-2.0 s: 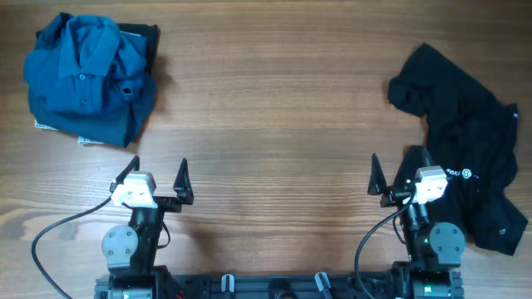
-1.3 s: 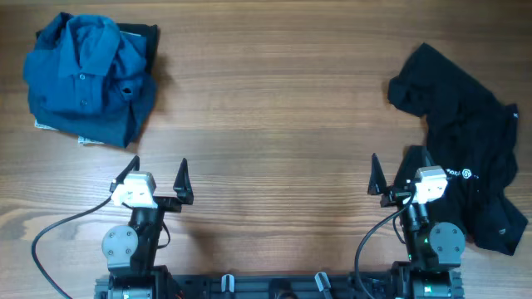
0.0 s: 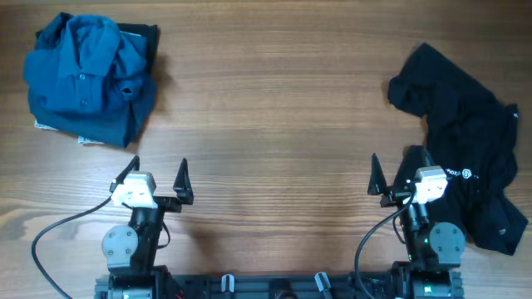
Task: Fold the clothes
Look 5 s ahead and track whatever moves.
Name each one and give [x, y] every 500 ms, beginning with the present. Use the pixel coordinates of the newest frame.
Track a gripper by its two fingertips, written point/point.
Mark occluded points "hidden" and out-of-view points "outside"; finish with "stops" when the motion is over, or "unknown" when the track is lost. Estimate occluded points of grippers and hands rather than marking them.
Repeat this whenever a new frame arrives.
robot's left gripper: [139, 158]/[183, 160] [139, 158]/[183, 160] [139, 158]/[183, 160] [139, 158]/[183, 160] [139, 158]/[183, 160] [139, 156]/[183, 159] [134, 149]/[179, 152] [130, 96]/[175, 95] [196, 97]/[228, 94] [232, 81]/[269, 87] [238, 80]/[279, 86]
robot's right gripper: [377, 155]/[422, 149] [377, 155]/[422, 149] [377, 155]/[422, 149] [377, 155]/[422, 149] [377, 155]/[422, 149] [378, 151]/[427, 143] [371, 150]/[421, 128] [359, 80]/[399, 61] [391, 61]/[430, 63] [427, 79]/[456, 94] [435, 87]/[462, 102]

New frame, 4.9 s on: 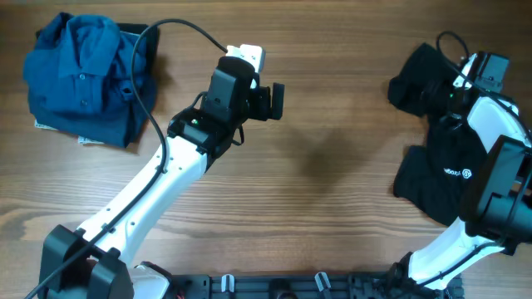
black polo shirt with white logo: [462, 149] [462, 149] [447, 138] [404, 115] [368, 110] [353, 107] stops
robot's left gripper: [239, 80]/[281, 87] [236, 80]/[278, 87] [232, 68]/[274, 73] [205, 66]/[251, 68] [209, 74]/[254, 77] [253, 116]/[294, 130] [301, 140]/[335, 162] [328, 154]/[357, 181] [327, 153]/[352, 175] [334, 159]/[340, 163] [320, 145]/[320, 145]
robot's right gripper: [430, 88]/[459, 104] [435, 97]/[459, 110] [434, 100]/[435, 101] [350, 50]/[351, 50] [314, 64]/[349, 62] [386, 54]/[424, 64] [396, 72]/[430, 83] [388, 88]/[416, 99] [390, 91]/[416, 100] [395, 100]/[414, 106] [403, 104]/[403, 104]

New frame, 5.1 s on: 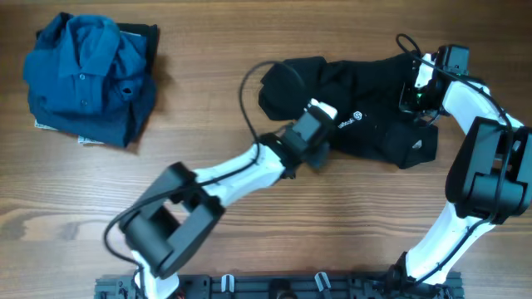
black polo shirt with white logo: [353, 105] [341, 80] [345, 85] [342, 131] [337, 147] [329, 122] [328, 123] [327, 124] [326, 125] [326, 125] [337, 123]
robot's left gripper: [316, 137]/[316, 137] [258, 61]/[258, 61] [207, 53]/[207, 53] [138, 93]/[138, 93] [171, 60]/[171, 60] [198, 47]/[198, 47] [203, 33]/[206, 32] [179, 45]/[216, 33] [189, 57]/[228, 48] [183, 58]/[222, 49] [184, 59]/[223, 49]
robot's right gripper: [402, 104]/[402, 104] [424, 51]/[424, 51] [464, 44]/[464, 45] [512, 92]/[513, 92] [481, 59]/[481, 59] [416, 31]/[417, 31] [359, 28]/[362, 29] [346, 36]/[379, 40] [352, 79]/[388, 91] [348, 126]/[374, 141] [366, 113]/[386, 131]

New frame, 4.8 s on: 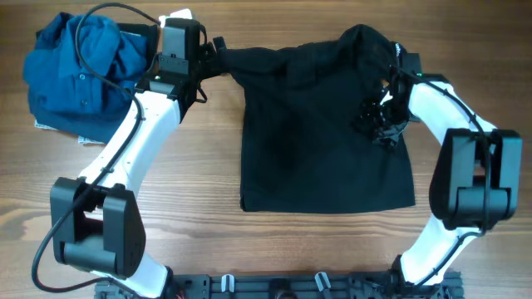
black polo shirt with white logo: [326, 125] [354, 120] [377, 116] [378, 116] [379, 116] [376, 115] [340, 110] [305, 104] stops
robot's left gripper: [183, 59]/[222, 49] [186, 59]/[224, 50] [218, 51]/[256, 53] [270, 57]/[300, 74] [296, 61]/[322, 83] [293, 66]/[294, 67] [244, 47]/[244, 47] [206, 49]/[206, 49] [206, 49]/[206, 49] [207, 53]/[207, 53] [191, 75]/[215, 72]
robot's right gripper: [354, 125]/[376, 141] [416, 95]/[433, 115] [420, 81]/[445, 104] [422, 55]/[451, 75] [409, 60]/[438, 79] [407, 64]/[436, 83] [355, 86]/[388, 99] [304, 152]/[341, 156] [293, 192]/[317, 194] [308, 194]/[310, 194] [343, 180]/[344, 180]

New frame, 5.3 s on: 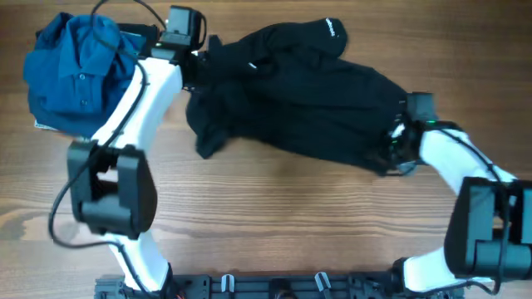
black polo shirt with white logo: [301, 97] [313, 97] [314, 95] [314, 94] [314, 95] [316, 98] [326, 108] [328, 122] [327, 126] stops
robot's left gripper: [179, 78]/[212, 73] [188, 109]/[216, 105] [231, 134]/[257, 139] [231, 150]/[253, 156] [238, 156]/[241, 157] [218, 146]/[218, 146] [202, 132]/[202, 132] [205, 124]/[205, 124] [218, 116]/[218, 116] [209, 110]/[209, 110] [202, 108]/[202, 108]
robot's right gripper: [379, 158]/[379, 158] [404, 147]/[404, 147] [406, 134]/[407, 134] [405, 135]/[406, 135] [404, 135]/[405, 136] [410, 152]/[410, 152] [412, 175]/[412, 175] [415, 153]/[415, 153] [377, 173]/[387, 179] [344, 220]/[371, 233] [340, 220]/[359, 234]

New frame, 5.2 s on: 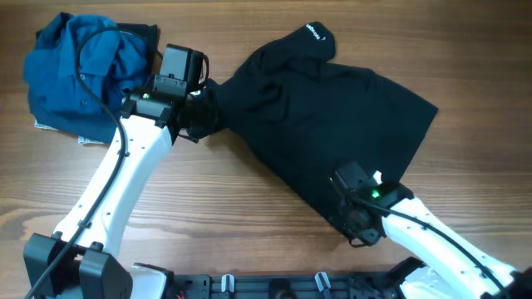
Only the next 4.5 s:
black polo shirt with white logo: [326, 126] [326, 126] [324, 126] [325, 122] [324, 117] [322, 111] stops
robot's left gripper: [202, 108]/[202, 108] [202, 108]/[202, 108] [200, 112]/[200, 112] [201, 111]/[202, 111] [221, 94]/[221, 94] [232, 91]/[232, 91] [234, 81]/[264, 82] [237, 20]/[275, 30] [254, 37]/[284, 53] [257, 52]/[284, 69]
robot's right gripper: [341, 217]/[360, 231] [338, 217]/[347, 223] [355, 232]/[355, 232] [380, 210]/[380, 210] [380, 184]/[380, 184] [404, 177]/[405, 177] [394, 163]/[415, 180] [397, 116]/[425, 133] [392, 126]/[421, 143] [391, 127]/[420, 143]

